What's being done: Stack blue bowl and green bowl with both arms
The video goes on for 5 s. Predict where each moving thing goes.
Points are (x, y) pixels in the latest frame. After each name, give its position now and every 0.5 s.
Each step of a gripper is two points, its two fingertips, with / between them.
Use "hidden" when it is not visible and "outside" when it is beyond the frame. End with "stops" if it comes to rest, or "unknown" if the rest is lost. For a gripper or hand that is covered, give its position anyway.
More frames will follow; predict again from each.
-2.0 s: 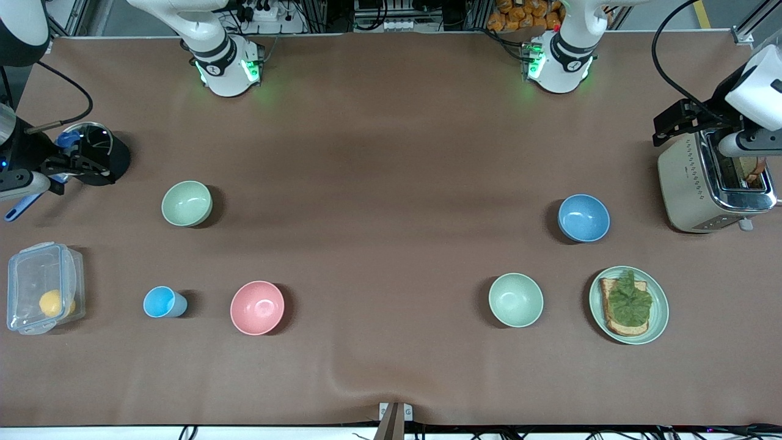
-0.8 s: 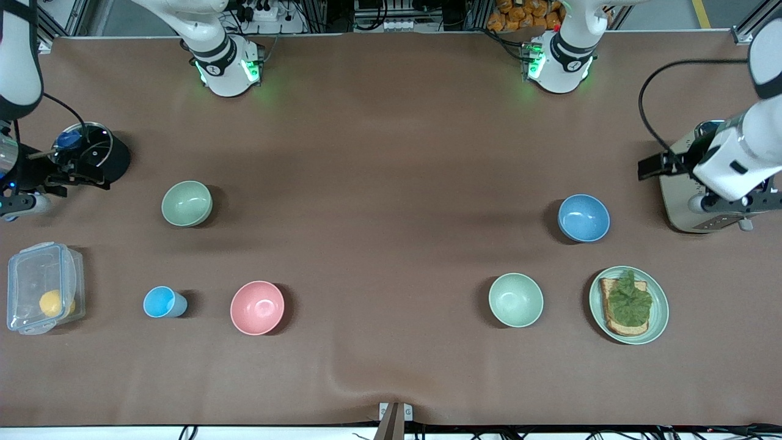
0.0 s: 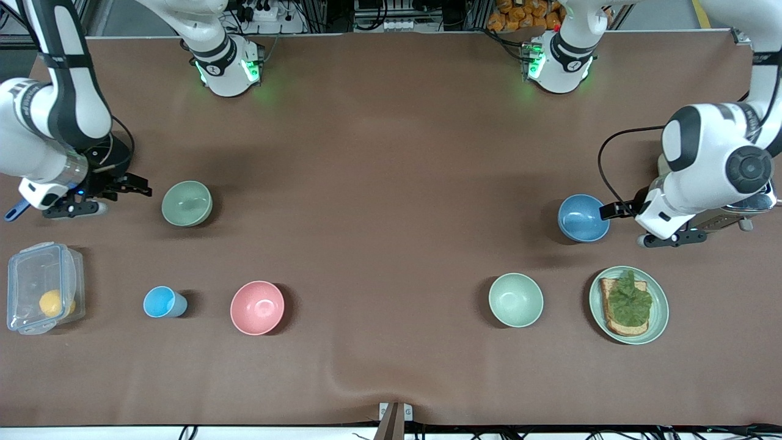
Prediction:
green bowl: (187, 203) (187, 203) (187, 203) (187, 203) (188, 208) (196, 208) (209, 207) (252, 202) (313, 190) (350, 183) (368, 181)
blue bowl: (584, 218) (584, 218) (584, 218) (584, 218) (582, 219) (584, 221) (590, 227) stops
robot's left gripper: (604, 217)/(639, 213) (594, 221)/(626, 216) (593, 219)/(621, 214) (595, 218)/(612, 215) (600, 217)/(604, 216) (603, 219)/(605, 219) (611, 224)/(613, 224) (615, 228)/(617, 228) (613, 228)/(615, 228) stops
robot's right gripper: (117, 197)/(149, 193) (134, 200)/(163, 196) (144, 208)/(170, 205) (158, 212)/(174, 210) (168, 212)/(169, 212) (176, 211)/(177, 211) (191, 208)/(192, 208) (232, 200)/(233, 200) (299, 184)/(300, 185) (337, 173)/(339, 174) (359, 171)/(360, 171)

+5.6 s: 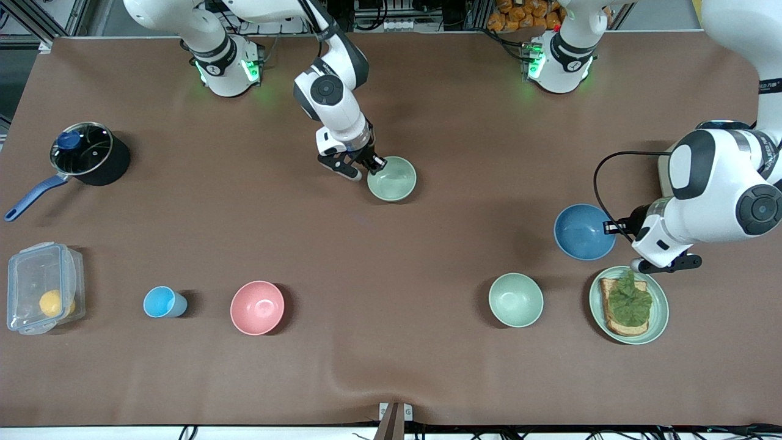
blue bowl: (584, 232) (572, 226) (560, 221) (537, 211) (496, 196) (454, 188) (427, 183) (408, 179) (390, 176) stops
robot's left gripper: (608, 229)/(610, 229) (608, 229)/(610, 229) (596, 224)/(598, 224) (559, 210)/(561, 210) (524, 195)/(526, 195) (473, 183)/(475, 182) (444, 178)/(446, 177) (416, 172)/(418, 172) (412, 171)/(413, 170) stops
robot's right gripper: (373, 172)/(374, 173) (373, 175)/(375, 176) (368, 172)/(387, 182) (350, 179)/(368, 199) (348, 184)/(359, 210) (362, 184)/(373, 210) stops

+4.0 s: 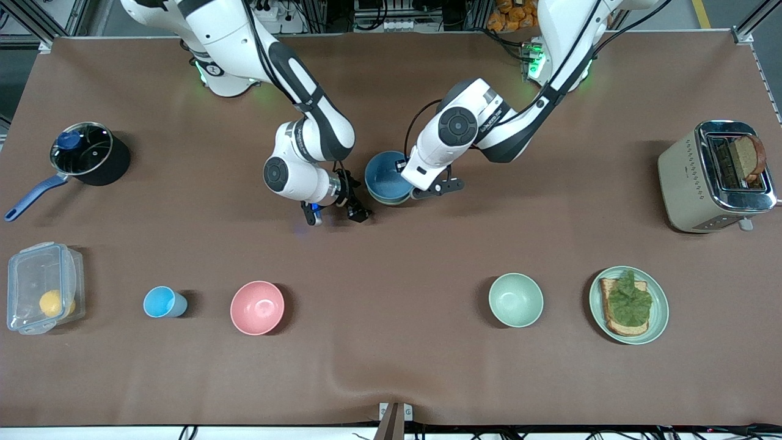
robot's left gripper: (412, 171)/(413, 170) (411, 174)/(412, 174) (409, 174)/(410, 174) (405, 175)/(414, 173) (396, 179)/(425, 173) (428, 184)/(462, 174) (488, 176)/(526, 159) (551, 184)/(593, 169) (629, 173)/(677, 164) (657, 166)/(704, 155) (651, 171)/(698, 163)
robot's right gripper: (359, 186)/(369, 212) (359, 186)/(370, 212) (359, 186)/(370, 212) (359, 186)/(370, 212) (359, 187)/(370, 212) (320, 186)/(336, 211) (250, 182)/(274, 207) (200, 192)/(229, 216) (122, 201)/(157, 216) (56, 191)/(98, 198) (29, 176)/(75, 180)

